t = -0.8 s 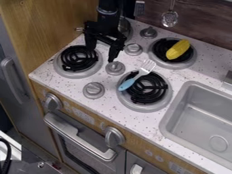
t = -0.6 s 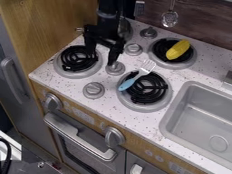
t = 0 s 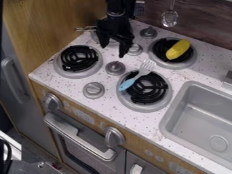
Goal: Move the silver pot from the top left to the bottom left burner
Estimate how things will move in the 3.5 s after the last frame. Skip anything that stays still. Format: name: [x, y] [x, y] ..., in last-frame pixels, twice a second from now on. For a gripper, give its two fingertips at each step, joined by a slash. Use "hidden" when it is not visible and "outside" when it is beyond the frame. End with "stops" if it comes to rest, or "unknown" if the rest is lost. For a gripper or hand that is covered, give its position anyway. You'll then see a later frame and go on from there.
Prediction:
silver pot: [111, 30] [111, 30] [111, 30] [111, 30] [107, 33] [102, 34] [86, 38] [76, 51]
black gripper: [103, 47]/[121, 57] [105, 33]/[123, 45] [108, 32]/[124, 44] [110, 33]/[124, 45] [112, 39]/[121, 46] [113, 41]/[116, 44] [99, 45]/[102, 48] [90, 59]/[94, 62]

